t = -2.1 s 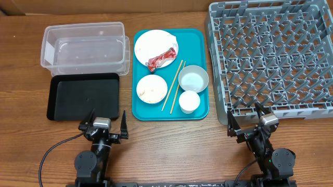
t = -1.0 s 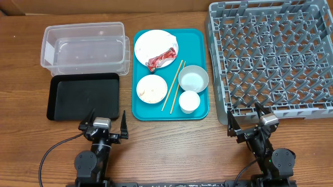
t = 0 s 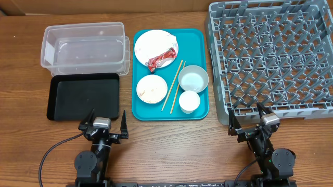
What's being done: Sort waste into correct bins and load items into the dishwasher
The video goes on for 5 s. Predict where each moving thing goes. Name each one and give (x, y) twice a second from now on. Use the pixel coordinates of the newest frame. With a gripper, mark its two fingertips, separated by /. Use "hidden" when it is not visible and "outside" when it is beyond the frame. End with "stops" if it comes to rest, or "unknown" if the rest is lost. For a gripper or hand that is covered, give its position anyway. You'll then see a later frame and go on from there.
red wrapper: (161, 59) (161, 59) (161, 59) (161, 59) (161, 59) (161, 59) (161, 59) (161, 59) (159, 57) (150, 53) (124, 53)
white paper napkin: (158, 47) (158, 47) (158, 47) (158, 47) (158, 47) (158, 47) (158, 47) (158, 47) (158, 47) (150, 51) (122, 54)
robot's left gripper: (96, 109)/(124, 111) (94, 106)/(123, 109) (88, 102)/(119, 105) (92, 69)/(123, 77) (114, 29)/(140, 42) (133, 39)/(151, 52) (151, 39)/(166, 55) (151, 47)/(165, 63) (157, 55)/(160, 59) (153, 47)/(153, 47) (119, 29)/(119, 29)
robot's right gripper: (231, 110)/(257, 103) (233, 108)/(261, 100) (242, 104)/(272, 98) (252, 96)/(286, 90) (244, 73)/(275, 65) (224, 77)/(248, 68) (221, 82)/(245, 73) stops

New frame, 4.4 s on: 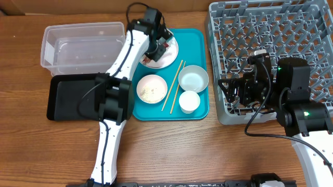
red wrapper: (156, 54) (129, 53) (103, 52) hidden hidden hidden (107, 50) stops
white paper napkin: (156, 50) (127, 53) (99, 57) hidden hidden hidden (95, 54) stops
robot's left gripper: (155, 54)/(155, 54) (127, 27)/(128, 27) (99, 49)/(104, 48) (86, 49)/(111, 44) (85, 42)/(117, 41) (150, 75)/(171, 78) (160, 86)/(170, 87) (163, 91)/(170, 94) (161, 99)/(165, 101) (163, 100)/(163, 100) (159, 101)/(159, 101)
robot's right gripper: (221, 85)/(244, 76) (221, 83)/(244, 75) (221, 82)/(243, 74) (220, 83)/(243, 74) (219, 85)/(240, 76) (218, 87)/(240, 78) (218, 89)/(240, 80) (218, 89)/(240, 81) (218, 92)/(239, 84) (218, 93)/(239, 85) (218, 96)/(239, 88)

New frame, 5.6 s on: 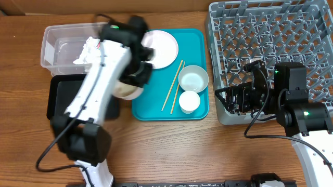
pale pink bowl: (128, 86) (110, 85) (98, 96) (82, 90) (78, 85) (81, 84) (103, 80) (137, 78) (144, 86) (148, 93) (150, 94)
rice: (125, 89) (105, 92) (92, 106) (82, 109) stops
robot's left gripper: (138, 86)/(139, 86) (117, 84)/(117, 84) (99, 93)/(99, 93) (79, 88)/(79, 88) (72, 82)/(72, 82) (73, 82)/(73, 82) (101, 76)/(101, 76) (149, 77)/(149, 77) (159, 88)/(159, 88) (161, 98)/(161, 98) (157, 95)/(169, 100)
robot's right gripper: (218, 96)/(239, 88) (218, 96)/(239, 88) (218, 96)/(239, 88) (218, 96)/(239, 89) (218, 96)/(239, 88) (218, 95)/(239, 87) (218, 84)/(239, 78) stops

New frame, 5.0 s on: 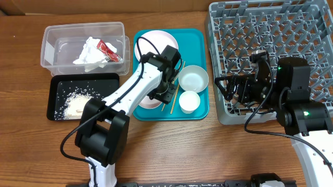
white cup: (189, 102) (189, 102) (190, 102) (189, 100) (182, 70) (183, 67) (187, 69) (189, 71) (188, 70) (188, 69) (212, 70)
robot's left gripper: (157, 96)/(168, 100) (179, 85)/(189, 91) (182, 98)/(186, 100) (184, 97)/(184, 97) (173, 67)/(173, 67) (176, 66)/(176, 66) (182, 69)/(182, 69) (184, 69)/(184, 69) (184, 69)/(184, 69) (184, 71)/(184, 67) (164, 64)/(166, 58)
robot's right gripper: (218, 83)/(238, 79) (218, 83)/(239, 79) (219, 83)/(240, 80) (219, 84)/(239, 81) (205, 72)/(217, 67) (200, 73)/(203, 66) (191, 75)/(195, 69) (187, 77)/(192, 70) (186, 77)/(190, 71) (186, 76)/(190, 71) (209, 75)/(218, 78)

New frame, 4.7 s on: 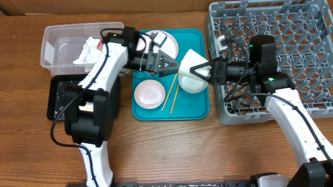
pale pink bowl: (150, 94) (150, 94) (150, 94) (150, 94) (150, 94) (150, 94) (150, 94) (150, 94) (152, 94) (154, 94) (180, 57)
white cup: (194, 65) (227, 74) (249, 93) (244, 96) (240, 99) (235, 102) hidden hidden hidden hidden hidden
robot's left gripper: (180, 68)/(179, 63) (154, 59)/(164, 57) (127, 51)/(152, 57) (122, 51)/(148, 57) (120, 51)/(147, 57) (120, 52)/(147, 57) (119, 60)/(146, 61) (101, 60)/(128, 54) (95, 59)/(122, 54) stops
robot's right gripper: (194, 70)/(198, 67) (223, 79)/(237, 83) (244, 94)/(261, 99) (234, 99)/(251, 102) (231, 98)/(254, 102) (231, 83)/(252, 87) (198, 72)/(213, 74) (170, 84)/(183, 84) (162, 99)/(171, 99) (166, 99)/(166, 99) (188, 54)/(188, 54)

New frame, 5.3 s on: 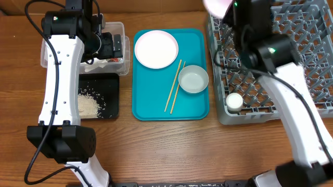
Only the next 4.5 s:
pale pink bowl: (218, 3) hidden (245, 15) (238, 17) (231, 21) (224, 31) stops
robot's right gripper: (250, 3)/(250, 3) outside (251, 11)/(252, 11) (243, 14)/(243, 14) (236, 21)/(240, 17) (212, 31)/(224, 21) (190, 48)/(211, 35) (167, 69)/(186, 61) (186, 78)/(190, 77) (181, 84)/(182, 84)

